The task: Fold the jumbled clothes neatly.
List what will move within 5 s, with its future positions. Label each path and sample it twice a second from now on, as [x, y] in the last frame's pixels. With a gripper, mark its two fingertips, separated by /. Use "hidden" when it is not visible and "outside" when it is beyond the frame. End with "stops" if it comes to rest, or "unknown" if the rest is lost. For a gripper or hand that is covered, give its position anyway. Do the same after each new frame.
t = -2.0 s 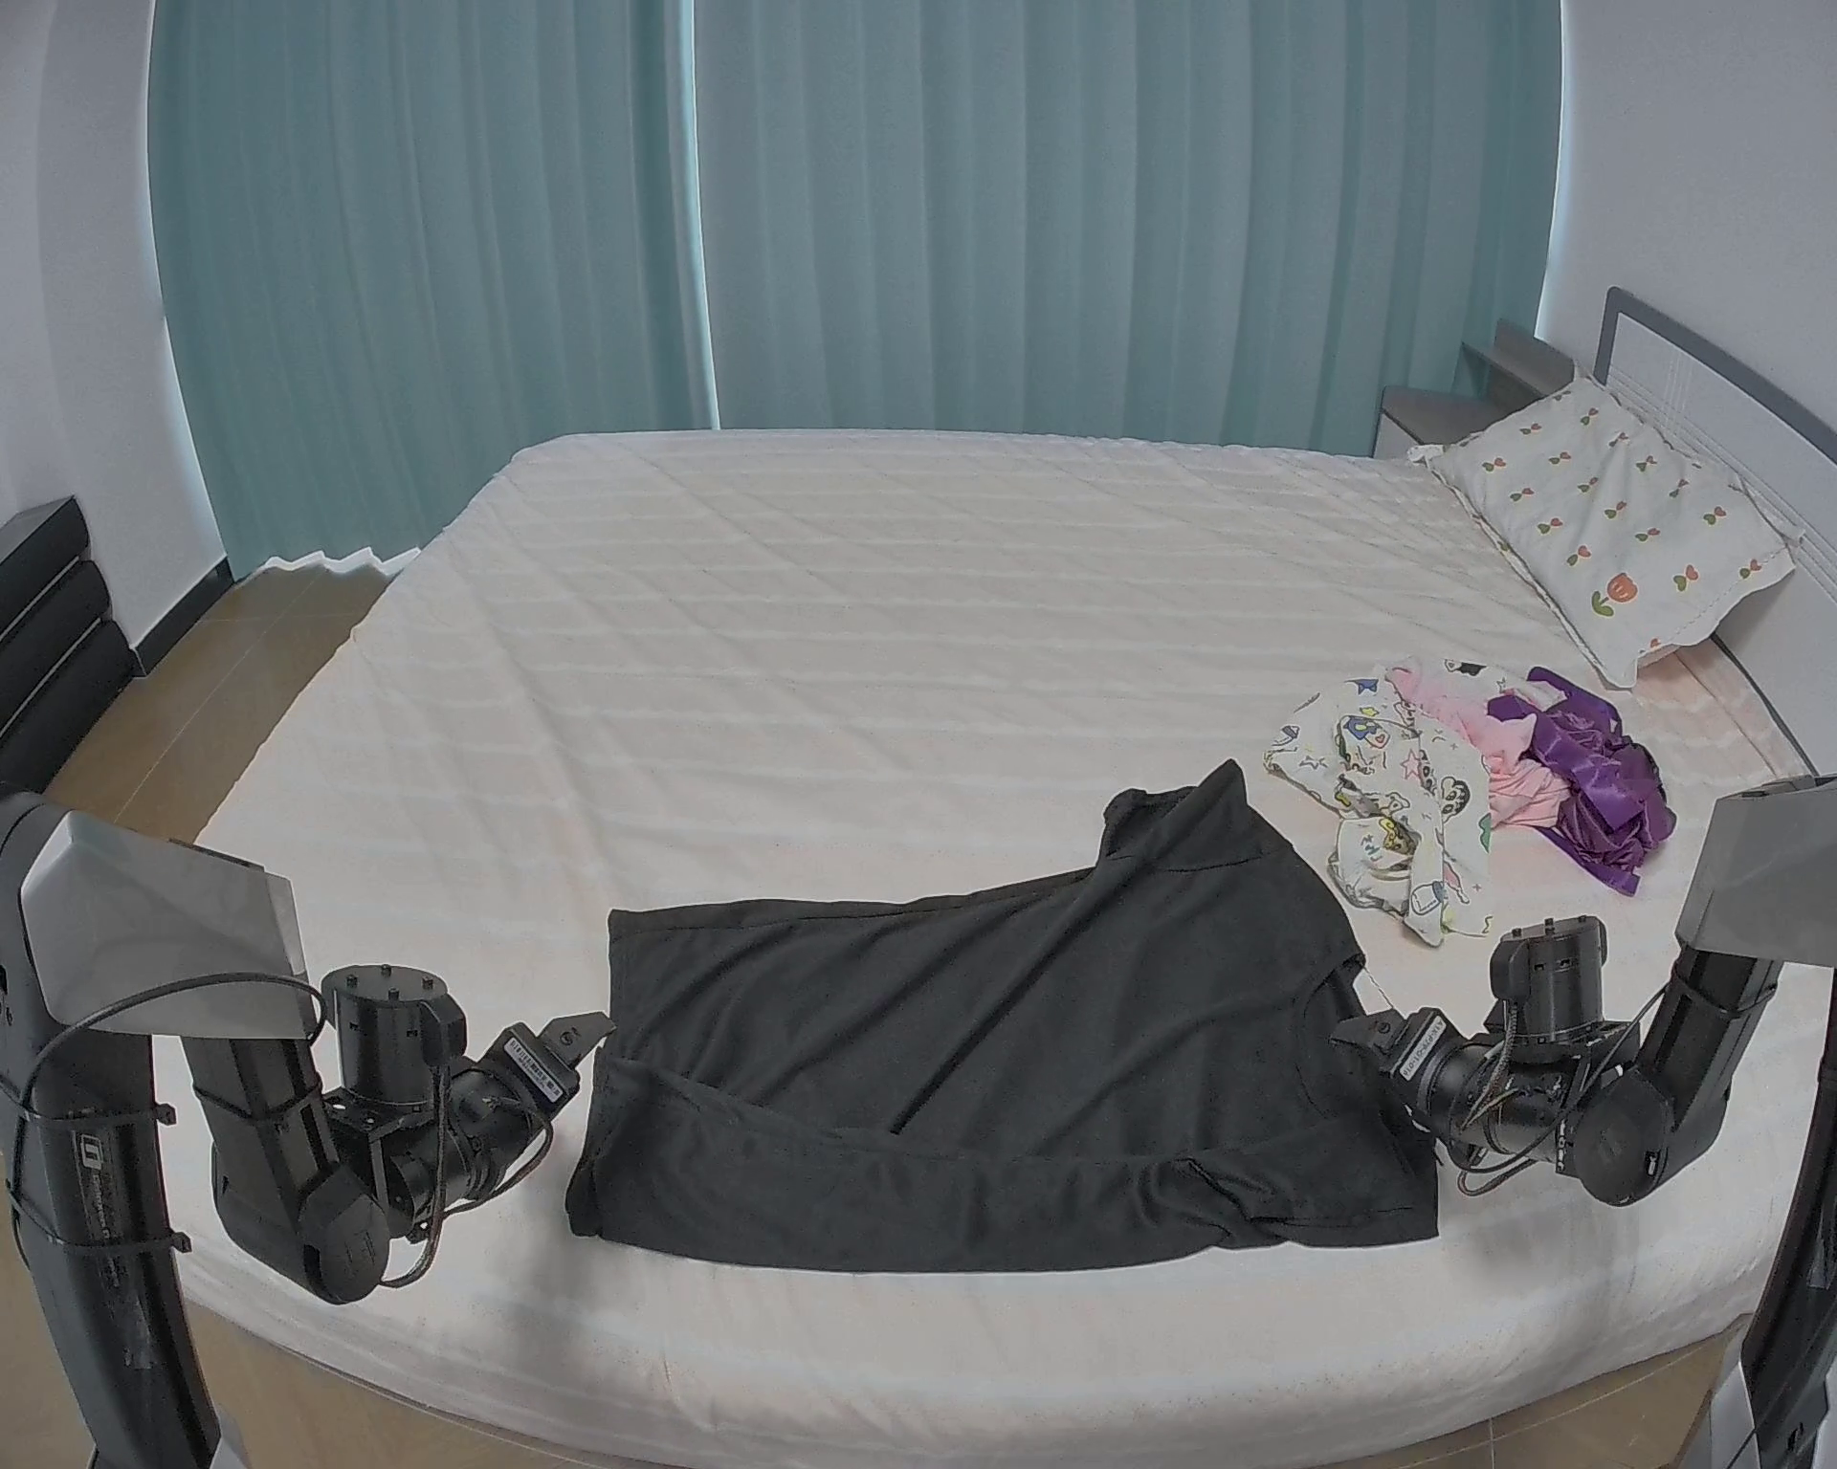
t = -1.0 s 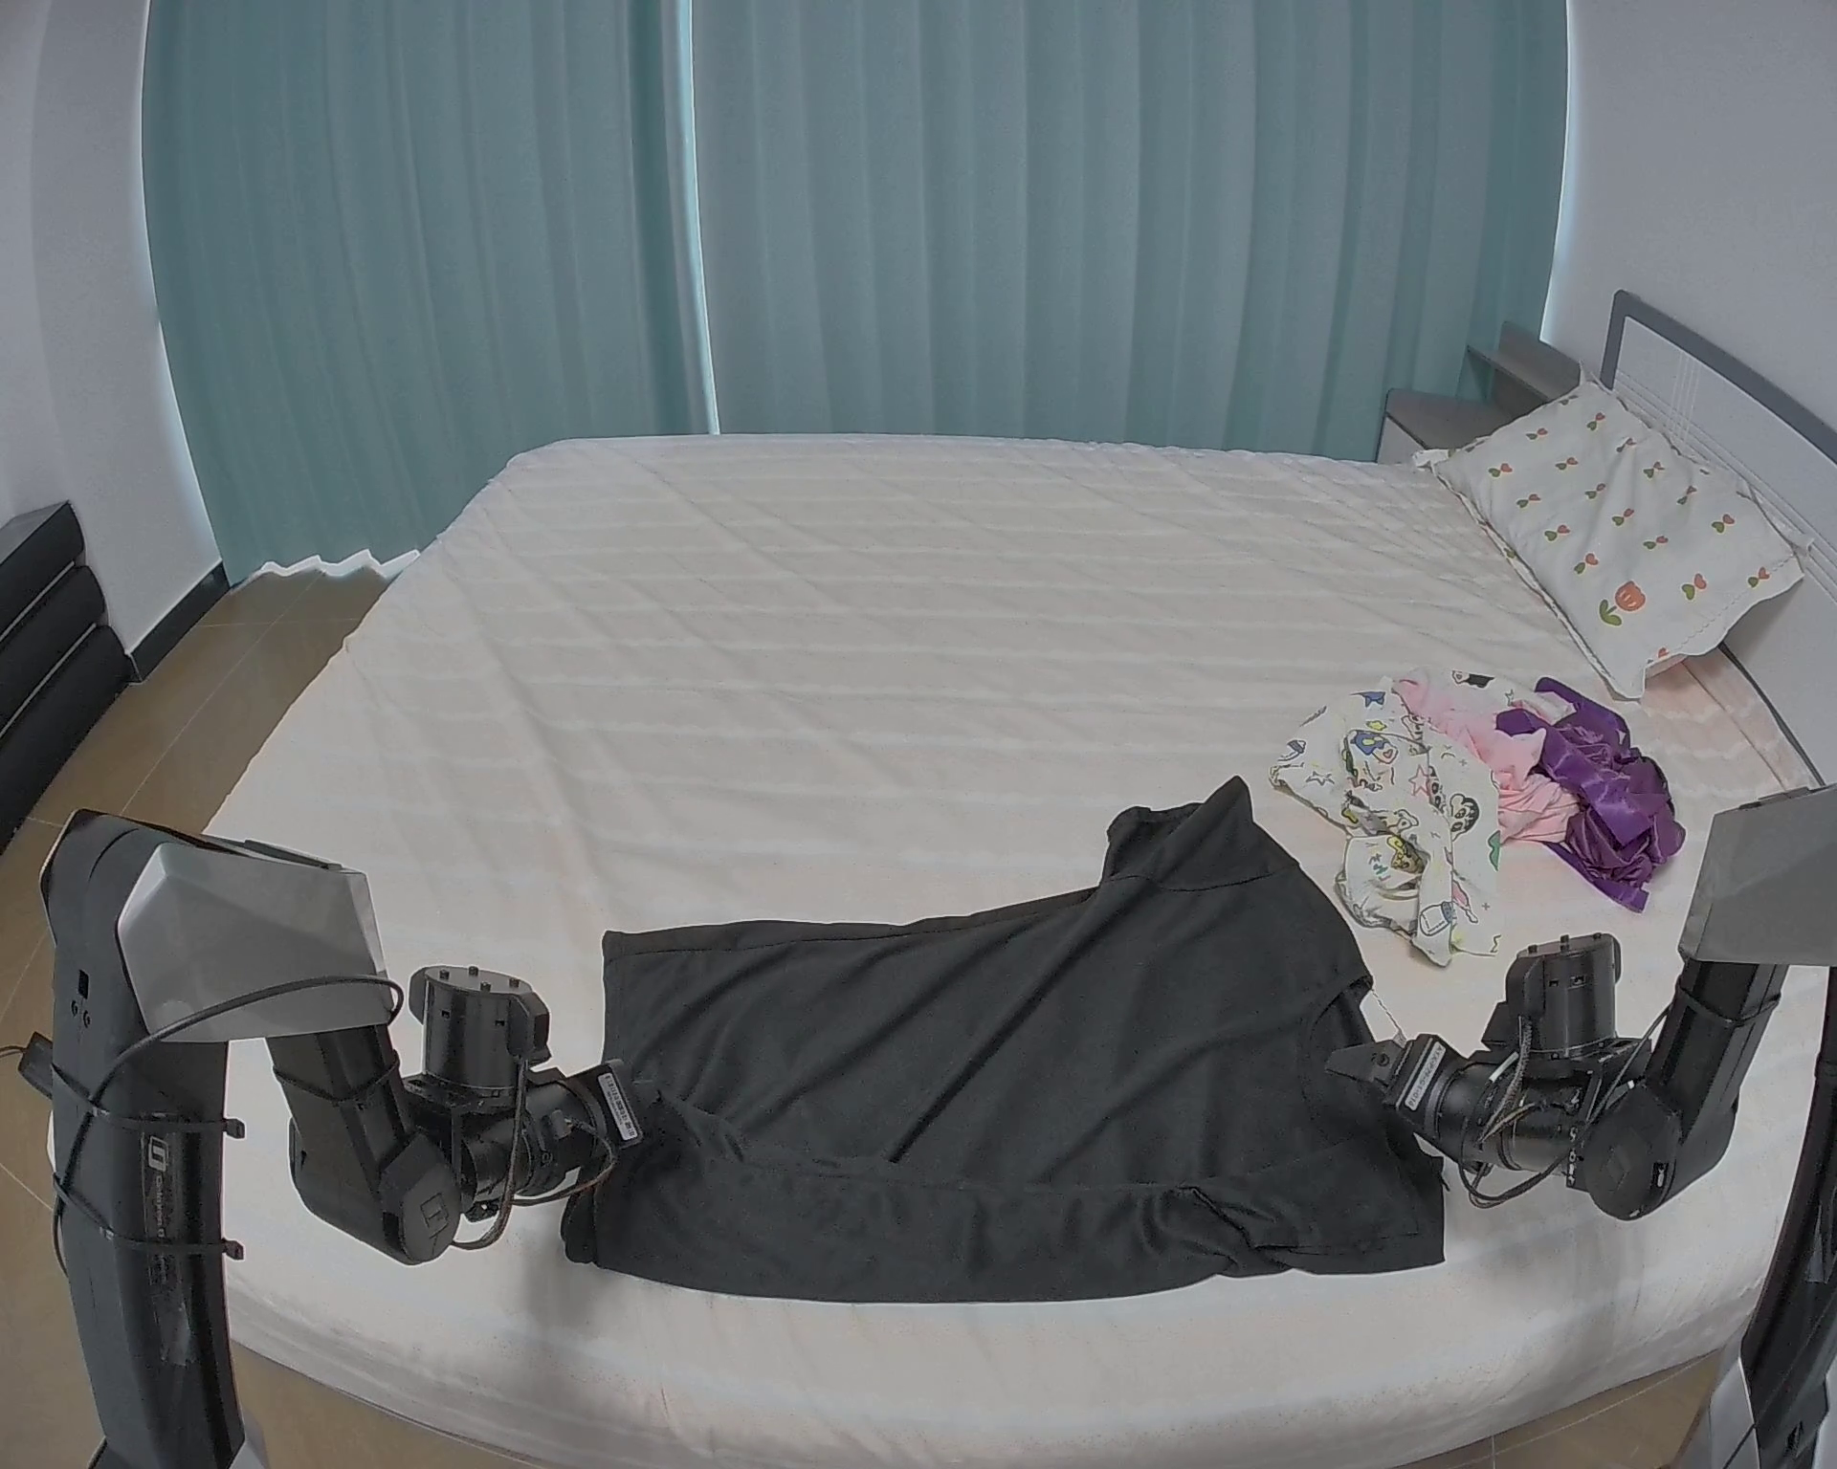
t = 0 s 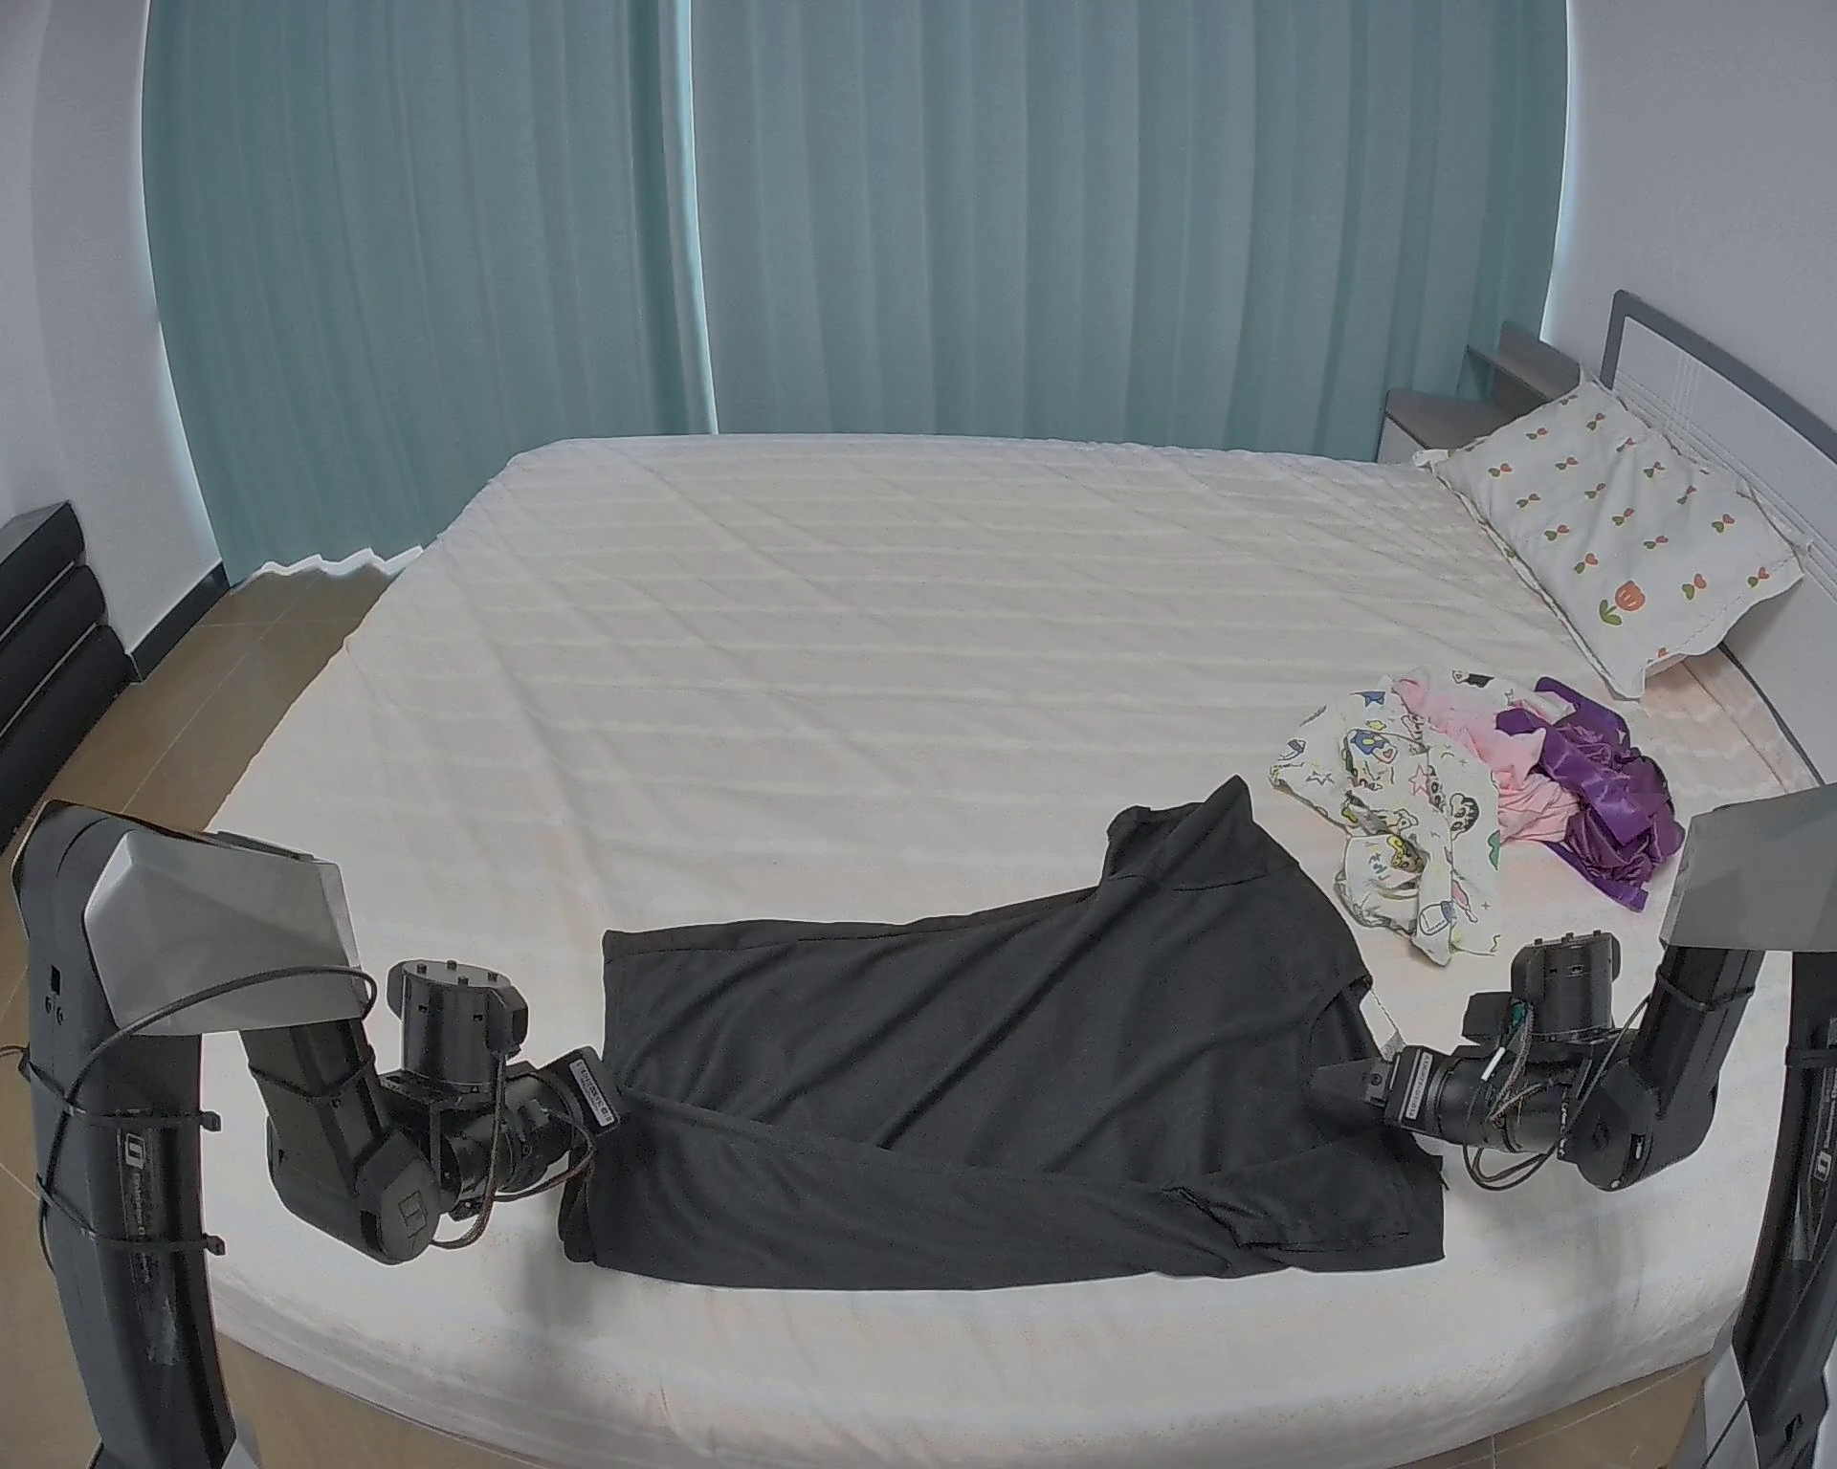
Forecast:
black T-shirt: [1025, 1085] [1025, 1085] [1023, 1082] [1019, 1077] [1016, 1074] [1014, 1077] [1012, 1079] [1007, 1084] [993, 1097] [979, 1111] [976, 1113]
robot's left gripper: [602, 1089]/[608, 1086] [602, 1089]/[609, 1086] [602, 1091]/[608, 1089] [593, 1093]/[599, 1090] [585, 1100]/[591, 1096] [578, 1111]/[607, 1096] [533, 1101]/[629, 1049] [527, 1075]/[620, 1019] [536, 1075]/[629, 1017] [519, 1002]/[607, 939] [534, 992]/[621, 933]
robot's right gripper: [1318, 1075]/[1400, 1101] [1312, 1131]/[1398, 1140] [1349, 1141]/[1364, 1143] [1391, 1110]/[1395, 1111] [1395, 1066]/[1399, 1067] [1364, 1062]/[1401, 1073] [1369, 1009]/[1430, 1069] [1376, 1013]/[1428, 1090] [1372, 1016]/[1425, 1093] [1366, 1010]/[1422, 1086] [1333, 980]/[1399, 1045]

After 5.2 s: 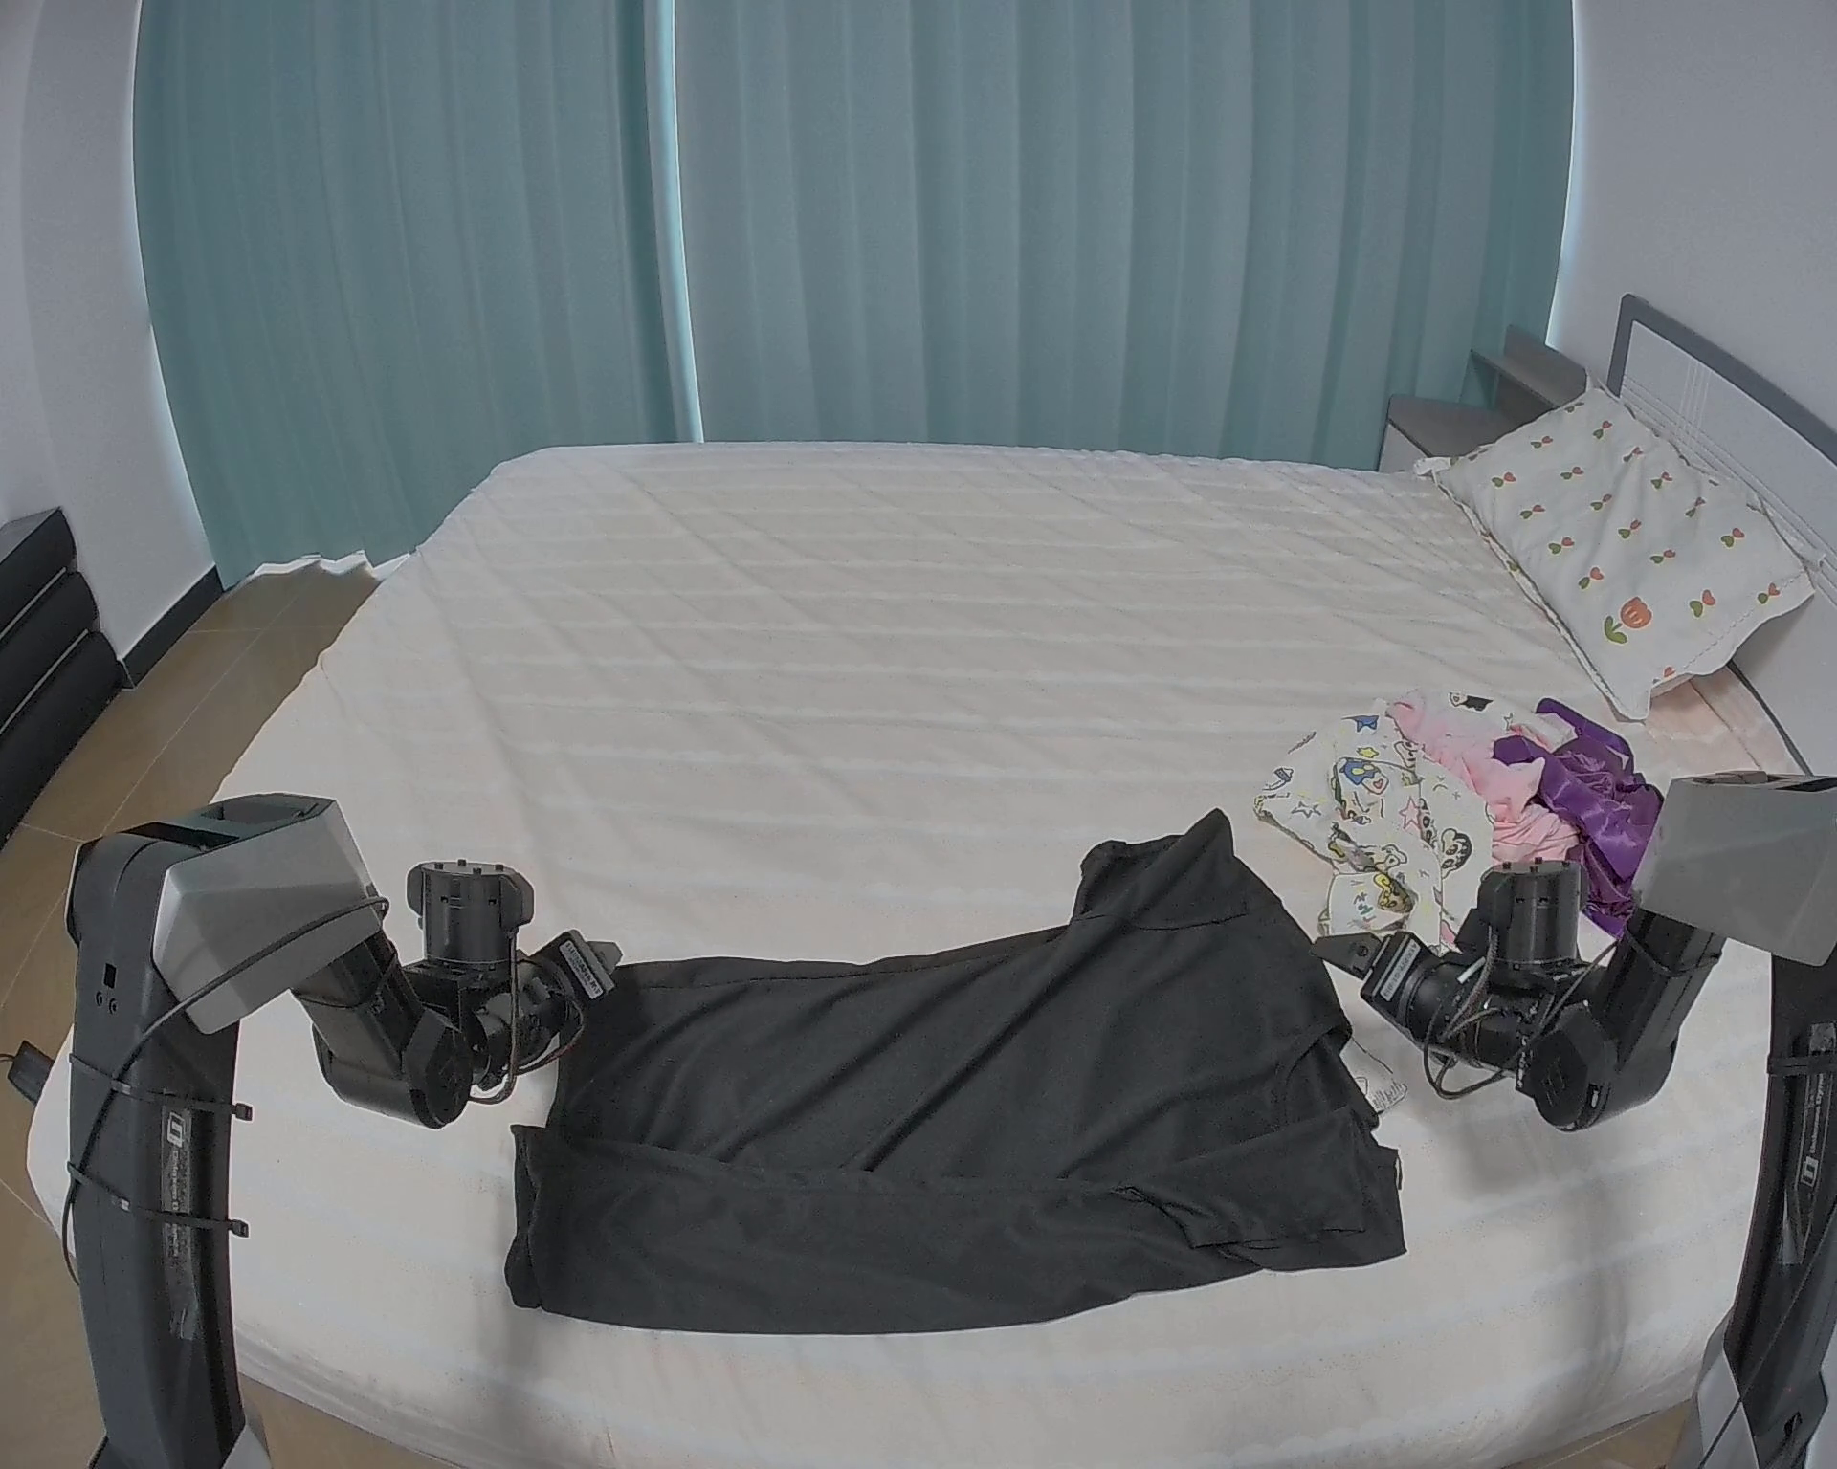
black T-shirt: [976, 1113] [974, 1112] [973, 1110] [973, 1110] [967, 1105] [961, 1097] [956, 1090] [953, 1087] [950, 1099] [954, 1136] [956, 1153]
robot's left gripper: [550, 996]/[614, 953] [578, 959]/[583, 955] [575, 962]/[580, 957] [574, 962]/[580, 958] [553, 942]/[559, 938] [535, 916]/[541, 911] [525, 899]/[530, 894] [512, 897]/[518, 893] [494, 910]/[500, 906] [479, 973]/[486, 970] [490, 1083]/[500, 1080]
robot's right gripper: [1319, 947]/[1390, 1009] [1246, 869]/[1333, 901] [1195, 866]/[1280, 888] [1214, 880]/[1261, 895] [1271, 863]/[1276, 865] [1289, 882]/[1294, 884] [1294, 861]/[1299, 863] [1299, 853]/[1304, 856] [1314, 878]/[1319, 881] [1330, 983]/[1335, 985] [1322, 1079]/[1336, 1081]

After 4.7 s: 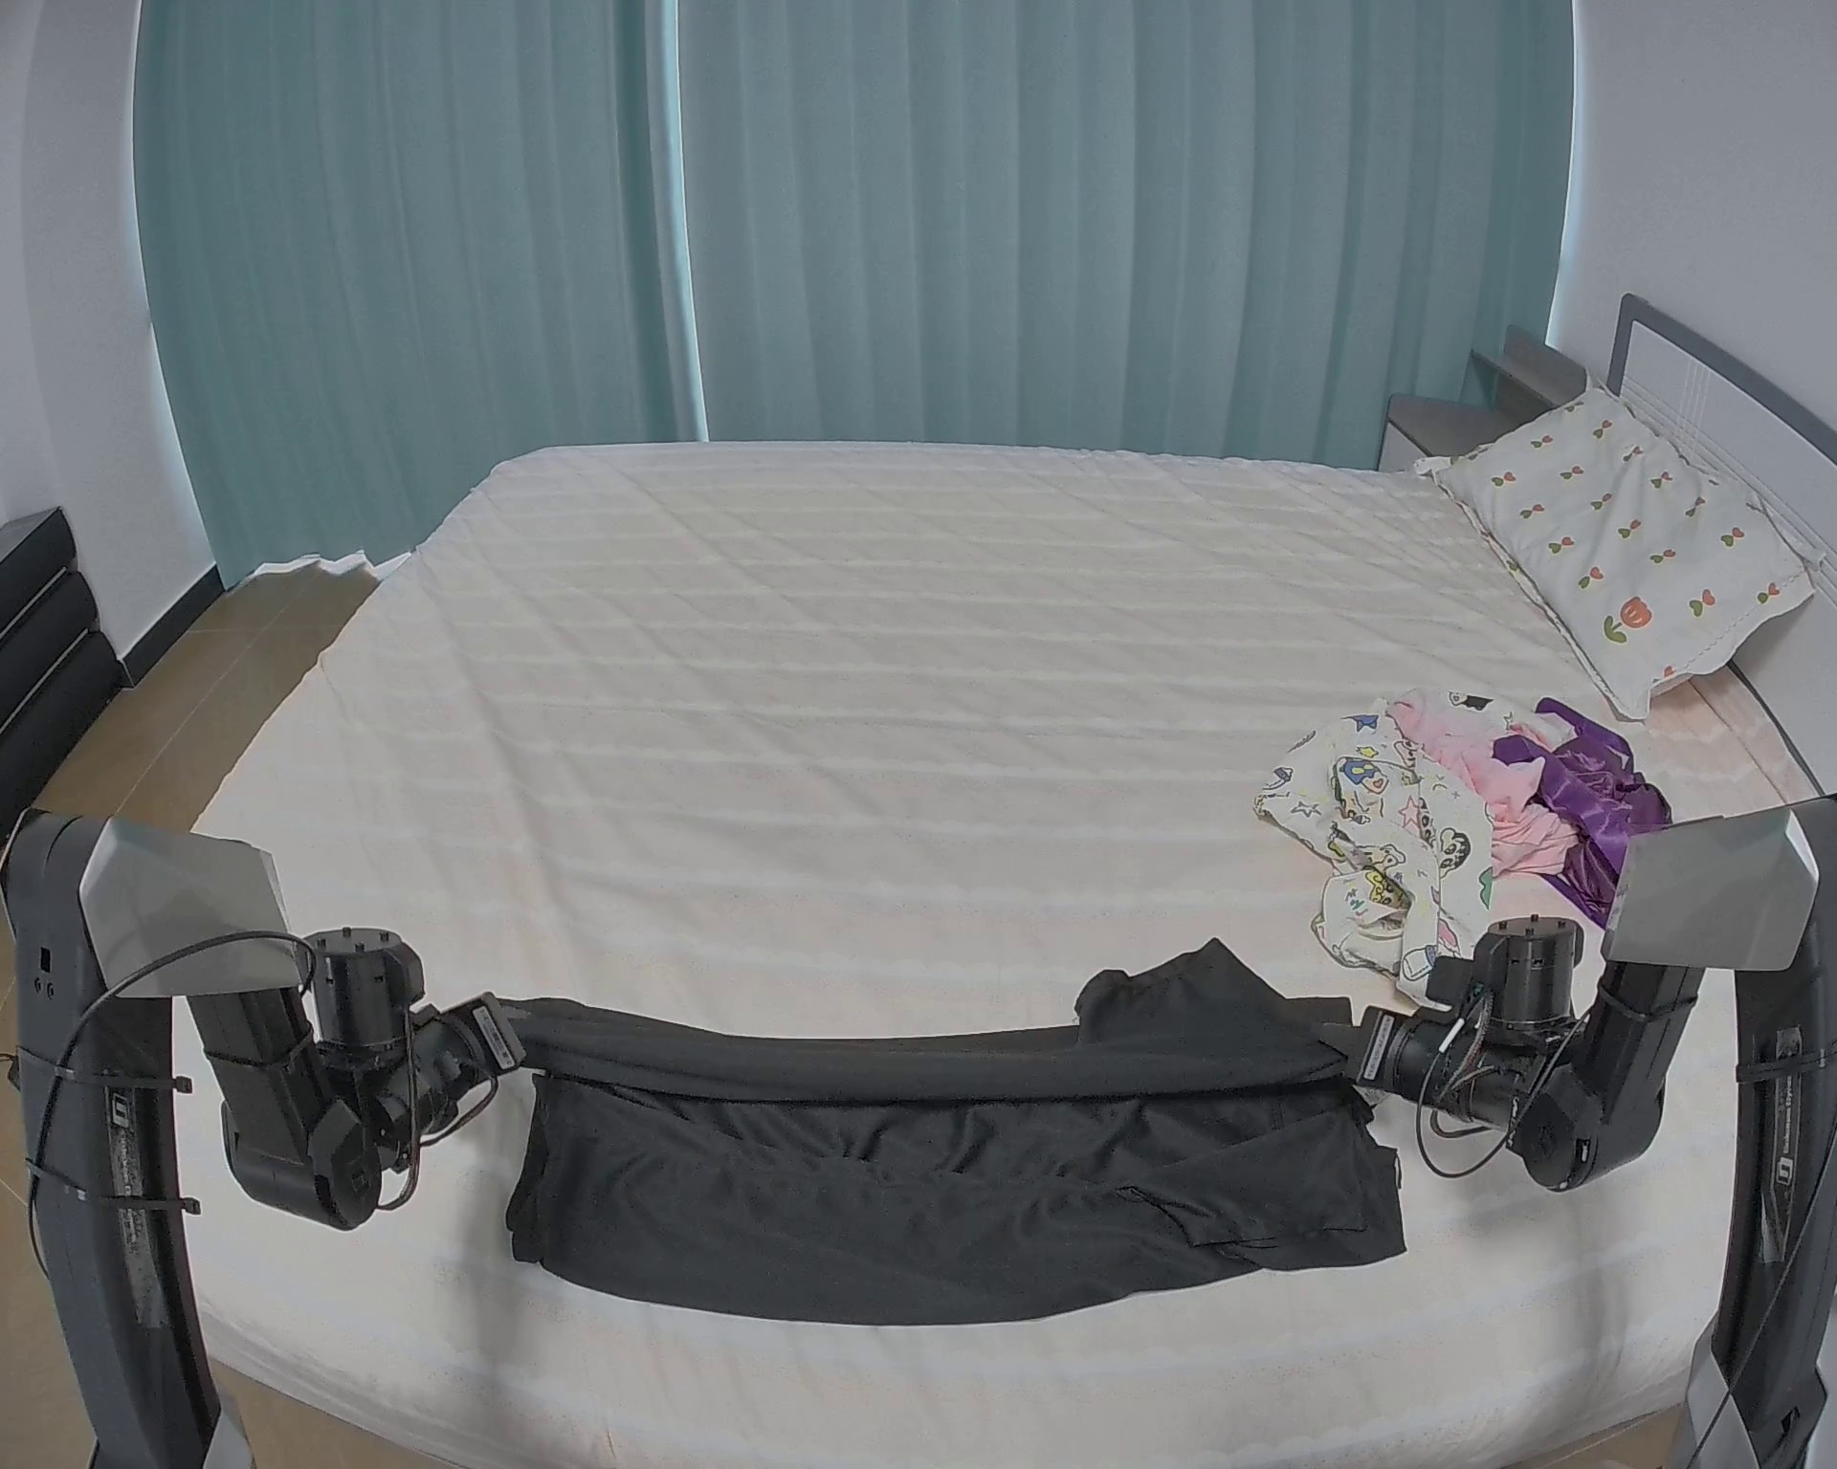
black T-shirt: [956, 1151] [956, 1155] [956, 1156] [956, 1156] [955, 1157] [953, 1162] [953, 1162] [953, 1162] [956, 1093] [955, 1085] [954, 1078]
robot's left gripper: [482, 1013]/[489, 1010] [461, 1090]/[528, 1070] [417, 1087]/[497, 1024] [430, 1068]/[487, 980] [435, 1076]/[492, 989] [438, 1087]/[496, 1001] [451, 1102]/[513, 1018] [462, 1131]/[526, 1048] [499, 1181]/[574, 1105] [531, 1179]/[617, 1109] [536, 1165]/[628, 1102]
robot's right gripper: [1331, 1026]/[1336, 1028] [1293, 1064]/[1363, 1075] [1291, 1002]/[1373, 1024] [1214, 1009]/[1299, 1031] [1258, 1033]/[1263, 1035] [1307, 1055]/[1312, 1056] [1322, 1053]/[1334, 1057] [1315, 1023]/[1390, 1081] [1340, 1035]/[1398, 1125] [1323, 1041]/[1382, 1129] [1311, 1074]/[1374, 1158]

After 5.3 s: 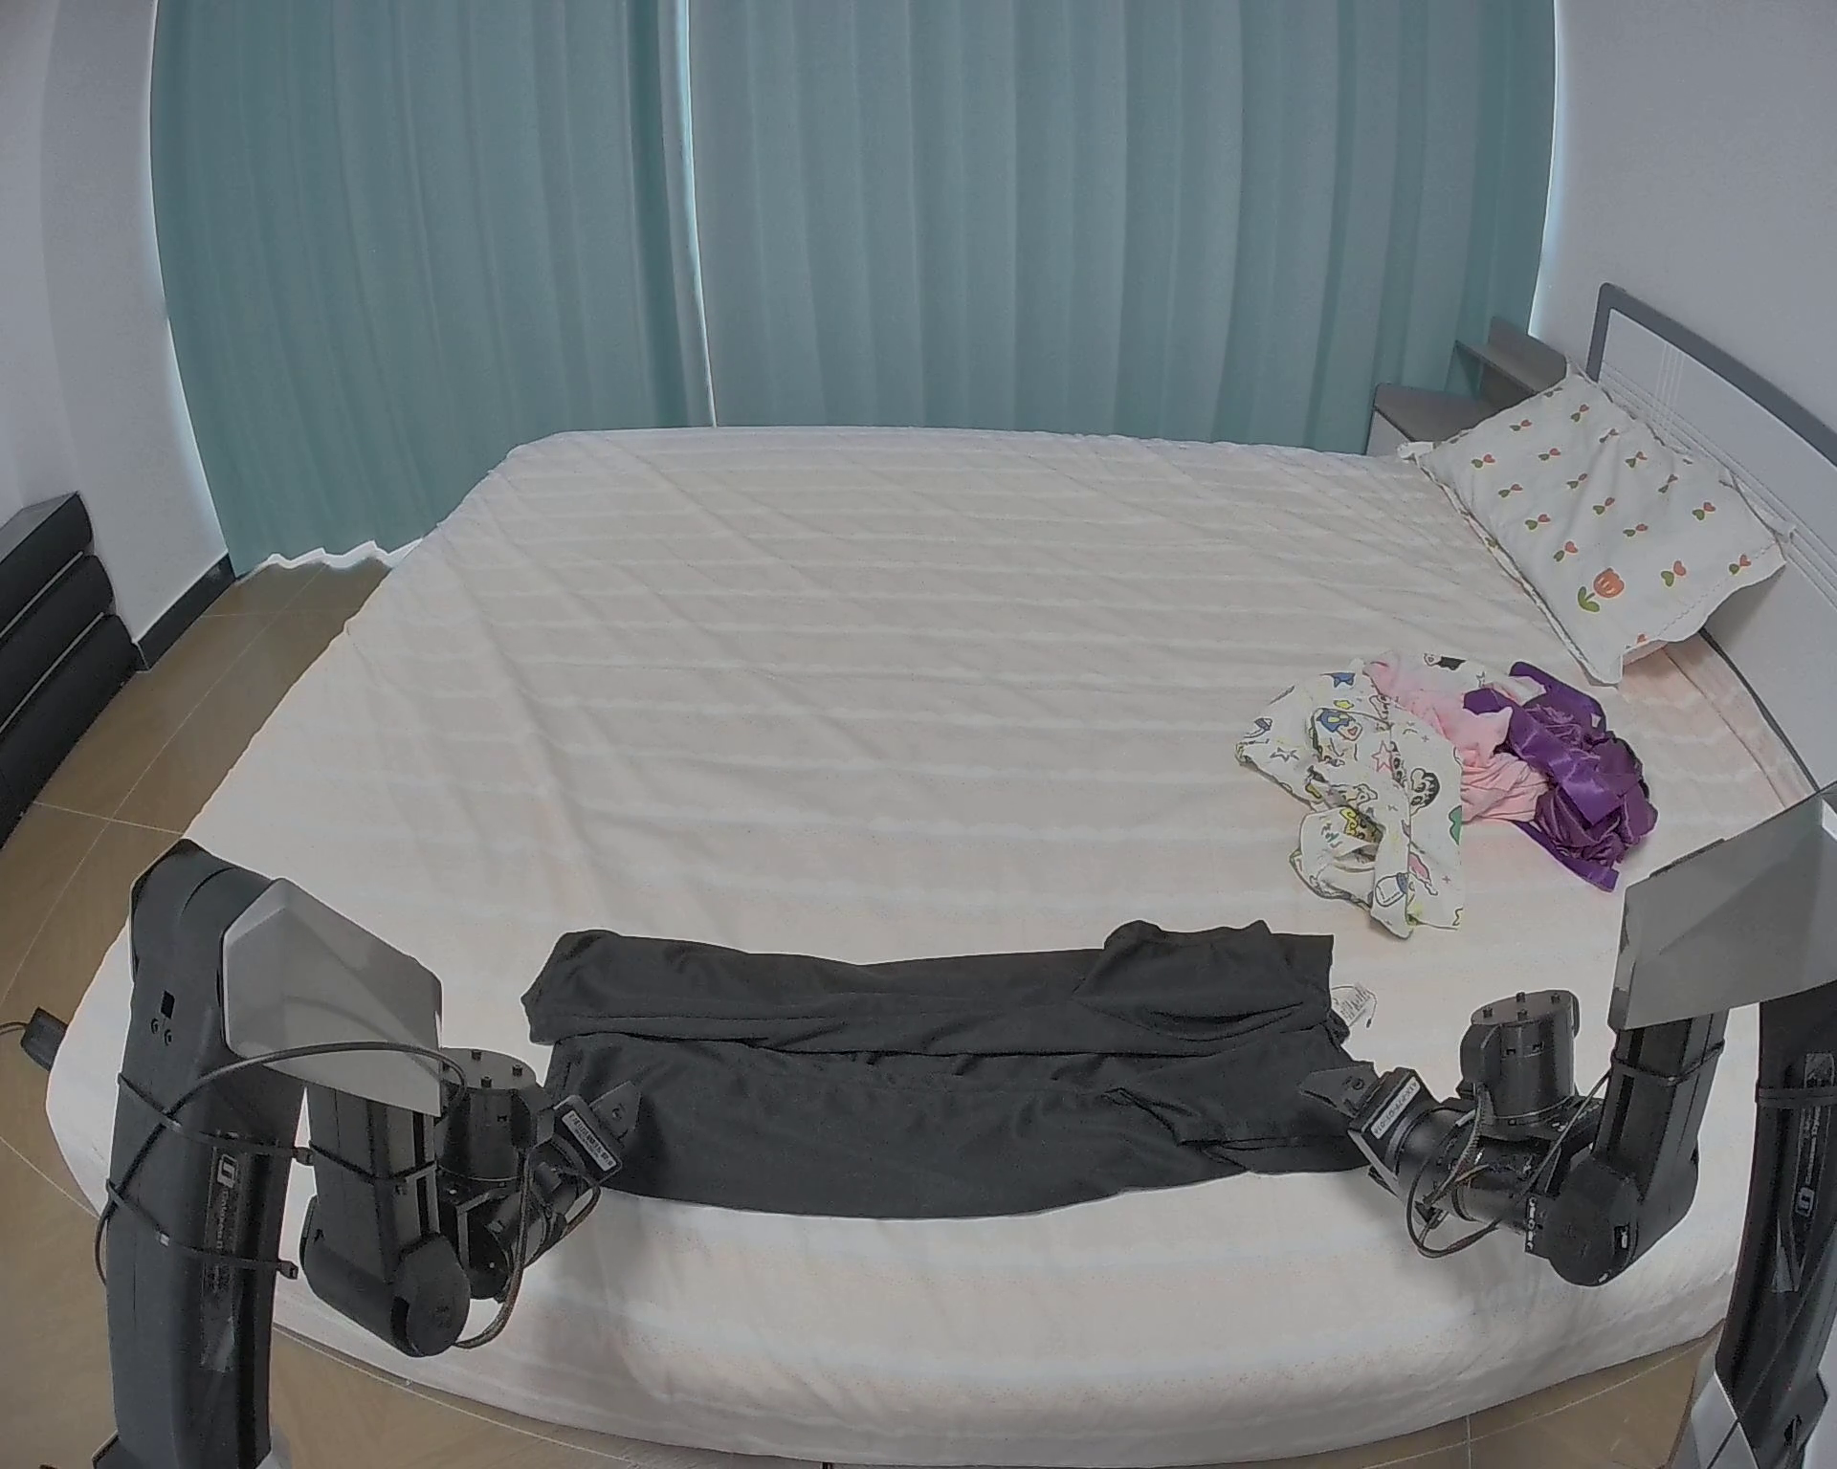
robot's left gripper: [538, 1155]/[628, 1092] [552, 1134]/[557, 1129] [549, 1134]/[555, 1129] [542, 1139]/[548, 1135] [508, 1156]/[514, 1152] [496, 1193]/[505, 1189] [437, 1180]/[536, 1128] [486, 1109]/[584, 1065] [541, 1115]/[579, 1103] [554, 1112]/[559, 1110] [549, 1112]/[554, 1109]
robot's right gripper: [1311, 1082]/[1374, 1165] [1299, 1110]/[1372, 1185] [1270, 1087]/[1339, 1149] [1312, 1110]/[1316, 1114] [1340, 1136]/[1344, 1140] [1340, 1177]/[1345, 1180] [1307, 1129]/[1387, 1189] [1317, 1072]/[1391, 1135] [1294, 1090]/[1374, 1135] [1236, 1103]/[1321, 1132] [1216, 1104]/[1301, 1128]

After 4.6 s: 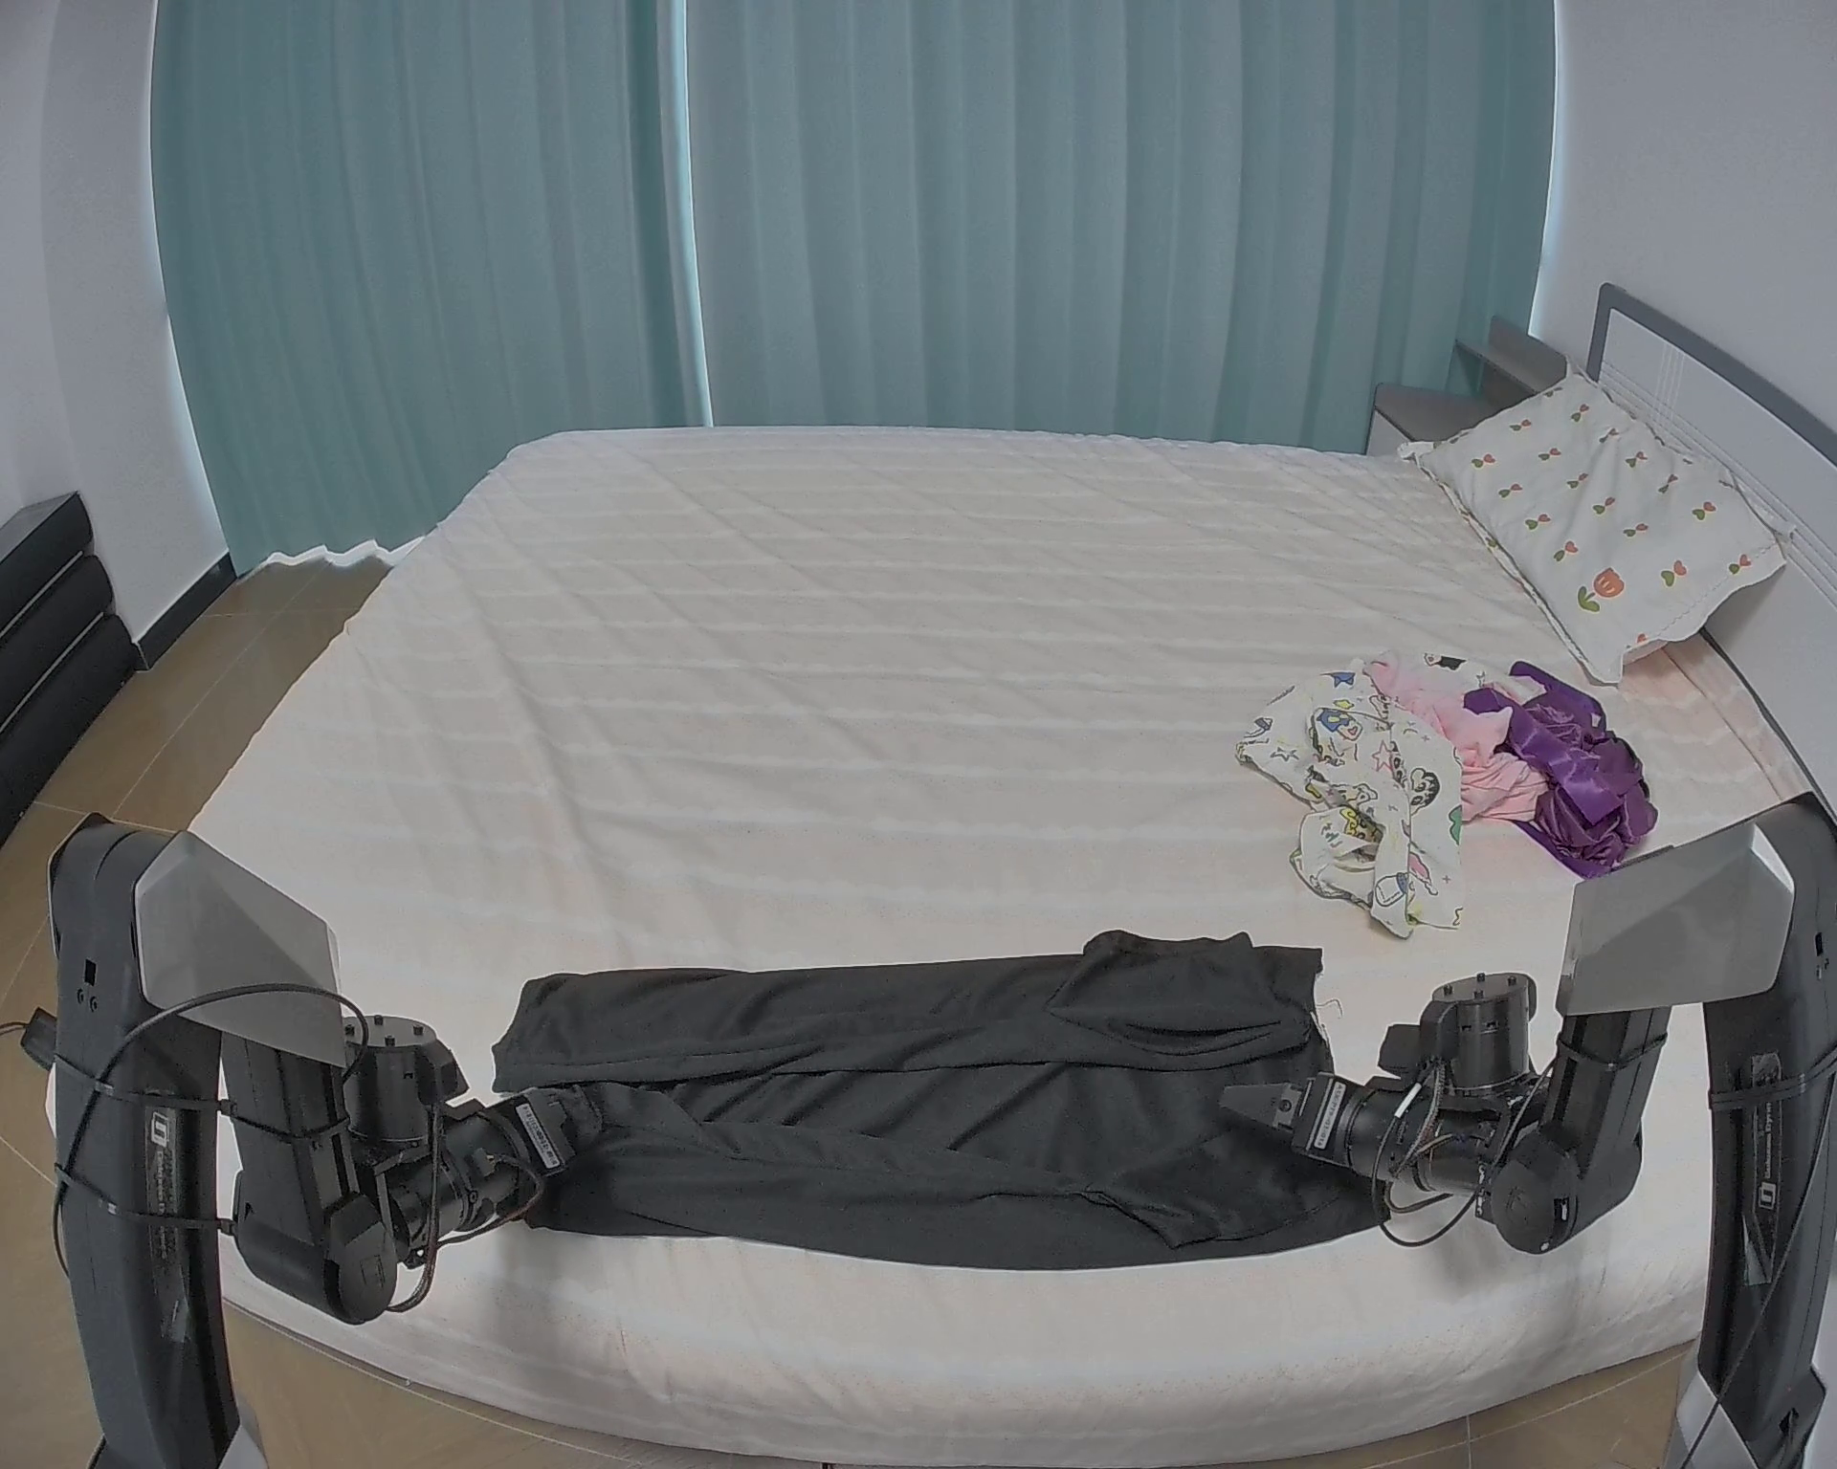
robot's left gripper: [552, 1112]/[558, 1110] [546, 1112]/[552, 1110] [545, 1113]/[550, 1111] [537, 1109]/[542, 1106] [524, 1096]/[529, 1094] [522, 1081]/[527, 1078] [507, 1093]/[512, 1090] [507, 1101]/[511, 1098] [467, 1128]/[552, 1076] [405, 1066]/[483, 1001] [431, 1032]/[496, 948]
robot's right gripper: [1229, 1094]/[1314, 1124] [1214, 1107]/[1299, 1130] [1259, 1113]/[1264, 1114] [1300, 1059]/[1304, 1061] [1314, 1054]/[1318, 1056] [1307, 1060]/[1311, 1062] [1307, 1038]/[1310, 1040] [1299, 1027]/[1303, 1029] [1262, 1008]/[1325, 1041] [1289, 948]/[1360, 992] [1210, 937]/[1288, 980]

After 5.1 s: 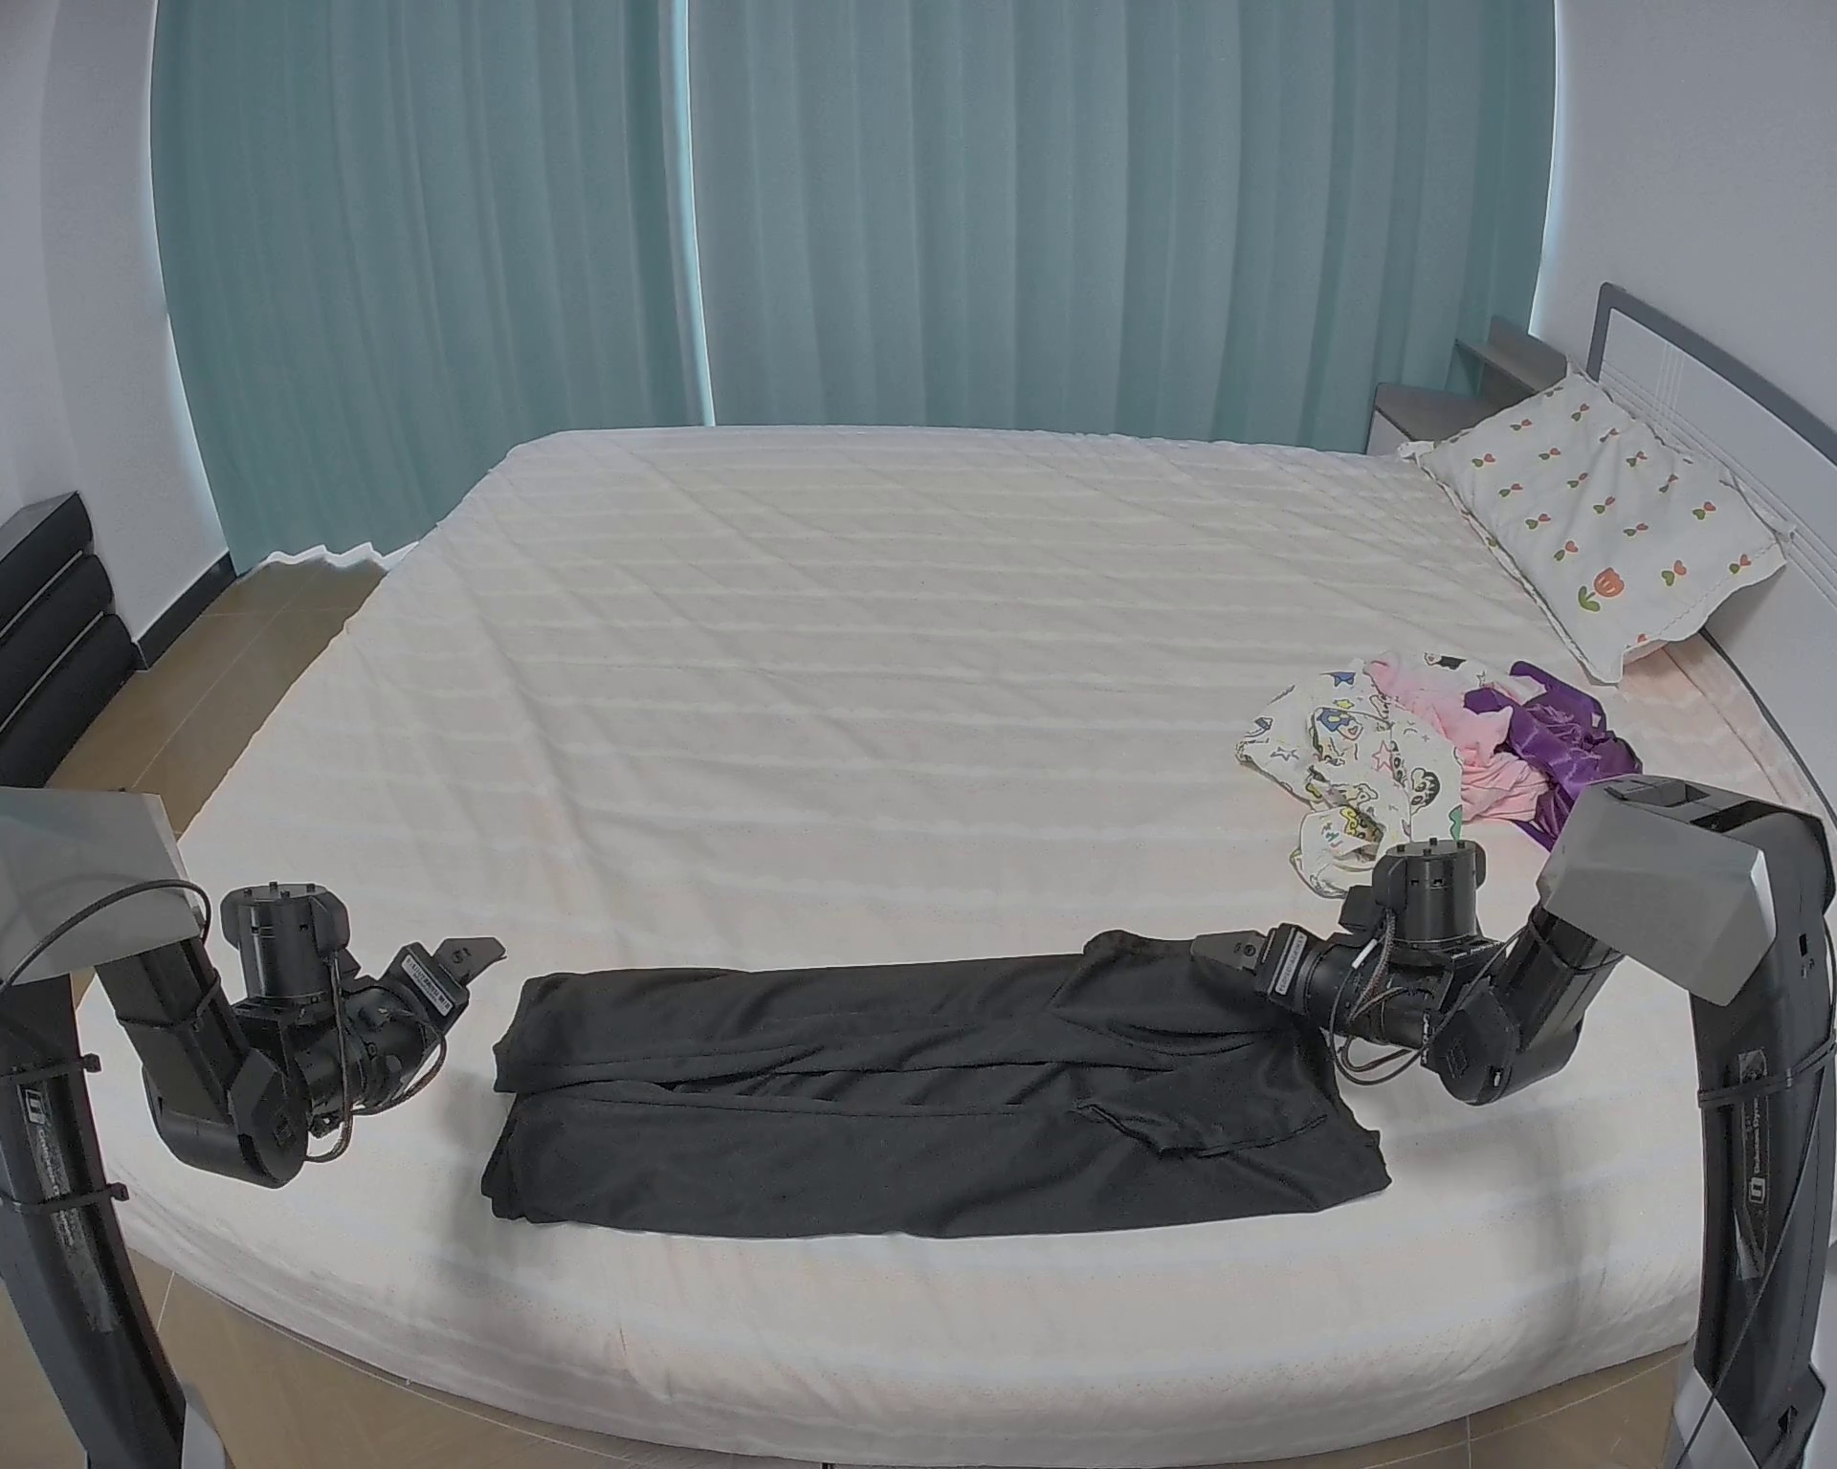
robot's left gripper: [433, 1034]/[497, 950] [435, 1043]/[499, 960] [436, 1031]/[502, 949] [505, 1007]/[588, 944] [516, 1015]/[604, 961] [544, 993]/[561, 982] [522, 970]/[527, 967] [479, 987]/[561, 927] [500, 1043]/[586, 994] [491, 1072]/[586, 1045] [527, 1080]/[623, 1057]
robot's right gripper: [1202, 942]/[1281, 983] [1261, 989]/[1265, 991] [1270, 993]/[1292, 1004] [1252, 979]/[1330, 1022] [1256, 982]/[1334, 1025] [1253, 982]/[1331, 1025] [1252, 983]/[1330, 1026] [1268, 979]/[1344, 1026] [1344, 1031]/[1412, 1085] [1339, 1089]/[1401, 1155] [1332, 1096]/[1395, 1161]

